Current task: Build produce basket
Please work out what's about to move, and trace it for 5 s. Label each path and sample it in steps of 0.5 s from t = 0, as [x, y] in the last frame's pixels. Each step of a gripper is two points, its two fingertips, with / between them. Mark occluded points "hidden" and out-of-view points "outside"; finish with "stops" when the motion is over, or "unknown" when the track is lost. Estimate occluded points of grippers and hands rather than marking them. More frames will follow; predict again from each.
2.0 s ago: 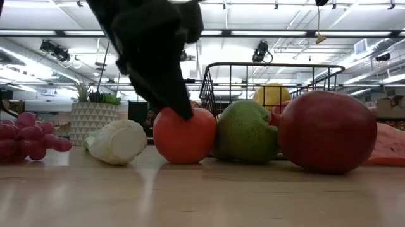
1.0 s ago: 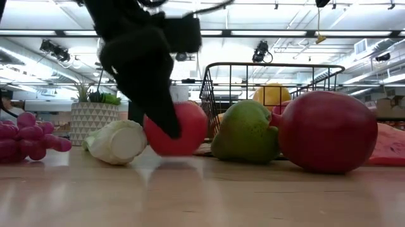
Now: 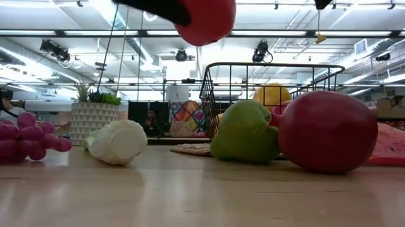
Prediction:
red tomato: [204, 15] [207, 21] [227, 11] [242, 2] [244, 0] [246, 2] [247, 4] [247, 3] [247, 3] hidden hidden
robot's left gripper: [219, 13]/[190, 20] [231, 2]/[192, 43] [231, 1]/[205, 42] outside/[241, 10] outside/[240, 13] outside/[239, 21] [246, 13]/outside [237, 26]/outside [238, 22]/outside [239, 21]/outside outside

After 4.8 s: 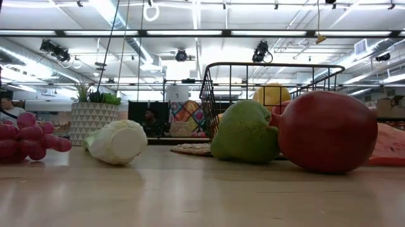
red tomato: hidden hidden [253, 6] [252, 15] [252, 16] [248, 23] [242, 43] [238, 79] [234, 85] [231, 90] [230, 91]
robot's left gripper: outside outside [245, 27]/outside [247, 35]/outside [250, 34]/outside [252, 29]/[253, 13] [242, 47]/[246, 36] [235, 85]/[243, 76] [233, 93]/[235, 85] [227, 96]/[231, 91] [226, 96]/[233, 91]

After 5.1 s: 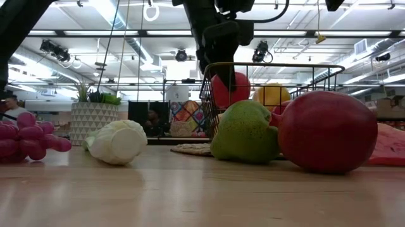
dark red pomegranate: [327, 132] [327, 132] [327, 132] [327, 132] [327, 132] [327, 132] [327, 132] [324, 132] [318, 126] [309, 100] [289, 35]
green pear: [246, 132] [246, 132] [246, 132] [246, 132] [246, 132] [246, 132] [246, 132] [243, 132] [234, 133] stops
robot's left gripper: [226, 96]/[233, 91] [227, 95]/[235, 90] [246, 43]/[250, 29] [238, 22]/[237, 10] [254, 58]/[250, 61] [297, 58]/[322, 41] [341, 79]/[373, 95] [325, 116]/[336, 137] [316, 123]/[322, 144] [319, 103]/[323, 115] [300, 10]/outside

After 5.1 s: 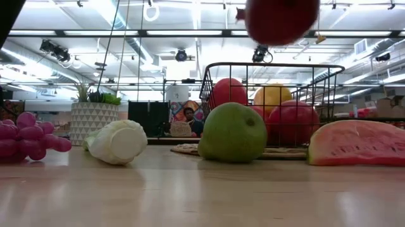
dark red pomegranate: [281, 11] [244, 0] [245, 19] [245, 32] [250, 29] [263, 16] [275, 1] [271, 10] [264, 19] [251, 24] [240, 15]
robot's left gripper: [288, 3]/outside outside [237, 25]/[236, 21] [250, 36]/[248, 13] [247, 41]/[255, 13] [262, 27]/outside [272, 15]/outside [279, 8]/outside [257, 29]/[282, 0] [234, 32]/[263, 10] [206, 8]/outside
robot's right gripper: outside outside outside outside outside outside outside/[306, 2] outside/[309, 2] outside/[308, 1] stops

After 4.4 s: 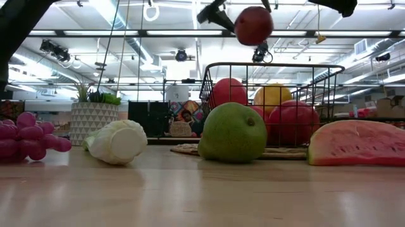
dark red pomegranate: [254, 26] [242, 17] [231, 8] [225, 5] [235, 4] [245, 0] [239, 0] hidden hidden hidden [130, 1]
robot's left gripper: [242, 35]/[270, 12] [209, 12]/outside [214, 5]/outside [214, 11]/outside outside outside outside outside outside outside outside
robot's right gripper: outside outside outside outside outside outside outside outside/[310, 3] outside/[308, 4] outside/[305, 3] outside/[303, 2]

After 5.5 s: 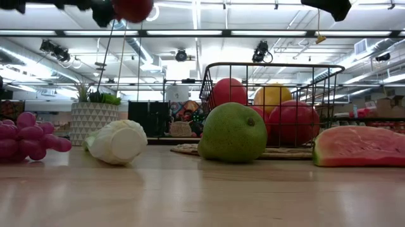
dark red pomegranate: [132, 2] [146, 23] [163, 34] [183, 46] [191, 43] [195, 37] [196, 35] [194, 36] stops
robot's left gripper: [137, 5]/outside [149, 24]/[142, 3] [164, 28]/[160, 28] [186, 32]/[188, 47] [198, 28]/[197, 55] [199, 16]/[198, 46] [198, 18]/[198, 47] [196, 20]/[196, 49] stops
robot's right gripper: outside/[301, 3] outside/[285, 14] [260, 18]/[265, 41] [235, 22]/[245, 40] [215, 21]/[228, 33] [204, 16]/[218, 25] [203, 11]/[217, 21] [208, 17]/[220, 26] [209, 6]/[222, 17] stops

